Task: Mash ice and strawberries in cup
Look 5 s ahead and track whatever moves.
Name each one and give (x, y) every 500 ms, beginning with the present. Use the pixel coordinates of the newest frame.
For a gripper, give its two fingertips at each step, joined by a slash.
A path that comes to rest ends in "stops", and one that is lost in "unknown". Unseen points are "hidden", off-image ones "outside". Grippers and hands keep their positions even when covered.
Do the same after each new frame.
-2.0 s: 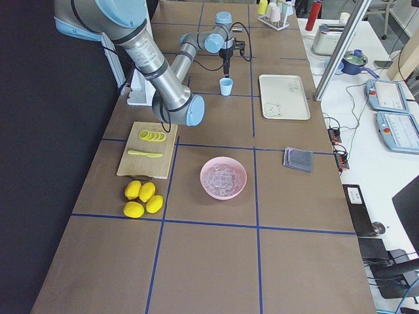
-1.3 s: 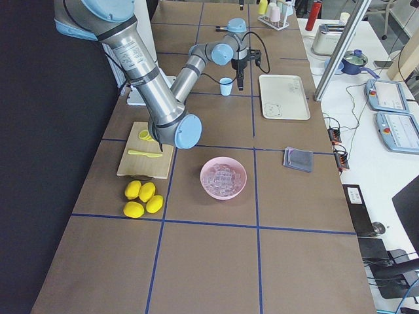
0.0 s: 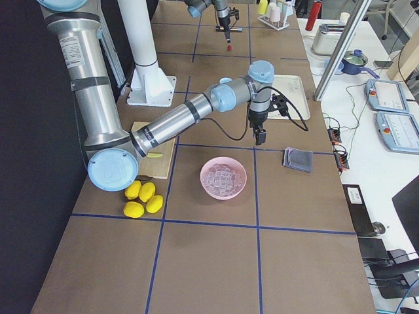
red strawberry: (229, 48) (229, 48) (229, 48) (229, 48) (229, 48) (229, 48) (230, 47) (230, 45) (231, 45) (231, 56) (231, 68)
robot's left gripper: (229, 38)/(230, 45) (230, 42)/(230, 48) (230, 42)/(230, 49) (231, 44)/(231, 50) (231, 45)/(231, 50) (231, 46)/(231, 50) (231, 46)/(231, 49) (230, 42)/(231, 44) (233, 43)/(234, 45) (236, 55)/(238, 57) (234, 68)/(235, 70)
robot's right gripper: (251, 133)/(258, 150) (250, 141)/(256, 158) (249, 141)/(256, 159) (249, 141)/(256, 159) (250, 141)/(256, 159) (250, 140)/(256, 158) (249, 140)/(256, 158) (246, 149)/(252, 167) (239, 169)/(244, 189) (229, 191)/(235, 214) (225, 199)/(228, 223)

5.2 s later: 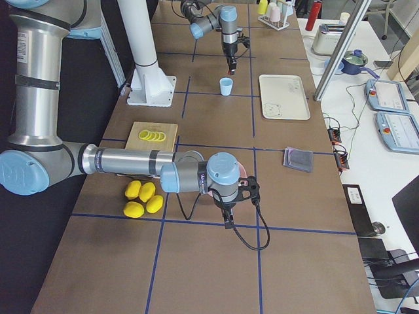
robot's left gripper: (232, 72)/(234, 74) (230, 74)/(231, 77) (230, 74)/(231, 77) (229, 71)/(231, 77) (229, 69)/(232, 76) (237, 51)/(238, 57) (243, 27)/(242, 33) (241, 13)/(240, 18) (241, 17)/(240, 22) (241, 18)/(241, 23) (240, 22)/(240, 27)
robot's right gripper: (225, 199)/(228, 223) (225, 199)/(229, 223) (225, 199)/(228, 223) (225, 200)/(228, 223) (225, 200)/(229, 223) (226, 199)/(230, 222) (235, 200)/(239, 223) (240, 199)/(245, 223) stops

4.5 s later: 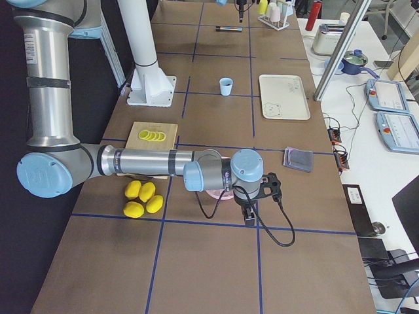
metal muddler with black tip: (228, 29) (228, 29) (228, 29) (228, 29) (228, 29) (228, 29) (228, 28) (231, 27) (238, 24) (246, 21) (243, 33)
robot's left gripper: (241, 18)/(241, 23) (240, 22)/(240, 27) (238, 25)/(239, 31) (237, 26)/(237, 31) (236, 27)/(235, 33) (236, 29)/(236, 33) (235, 30)/(235, 31) (237, 28)/(237, 30) (242, 24)/(241, 26) (256, 20)/(255, 21) (260, 25)/(258, 26)

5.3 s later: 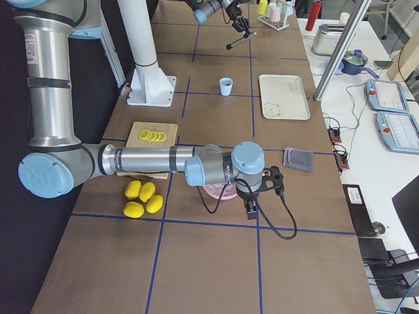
metal muddler with black tip: (241, 41) (234, 44) (230, 47) (232, 49) (233, 52) (234, 56) (234, 61) (234, 63) (233, 66) (233, 68) (232, 70)
robot's left gripper: (251, 36)/(249, 37) (239, 38)/(236, 37) (240, 40)/(237, 39) (244, 39)/(241, 40) (241, 42)/(238, 43) (242, 48)/(239, 50) (241, 52)/(238, 53) (239, 54)/(236, 55) (240, 56)/(236, 57) (240, 58)/(237, 59) (240, 61)/(237, 62)

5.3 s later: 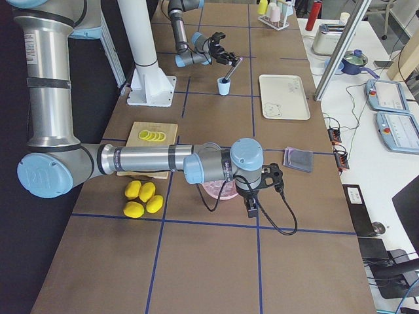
metal muddler with black tip: (232, 71) (232, 65) (233, 60) (242, 48) (253, 37) (256, 30) (251, 25) (245, 21) (240, 18) (236, 19) (233, 20)
robot's left gripper: (240, 63)/(237, 64) (240, 63)/(237, 64) (240, 53)/(237, 54) (248, 37)/(245, 38) (264, 28)/(261, 28) (269, 25)/(267, 25) (266, 23)/(266, 22) (256, 19)/(256, 19) (246, 19)/(247, 20) (242, 20)/(242, 22) (238, 25)/(238, 27)

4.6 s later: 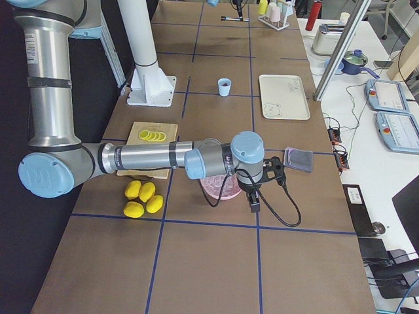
metal muddler with black tip: (235, 19) (232, 21) (230, 22) (227, 24) (227, 26) stops
robot's left gripper: (240, 22)/(241, 23) (237, 25)/(238, 27) (235, 25)/(235, 27) (235, 26)/(234, 28) (234, 26)/(234, 28) (234, 24)/(233, 29) (234, 23)/(232, 29) (240, 7)/(237, 14) outside/(238, 2) outside outside

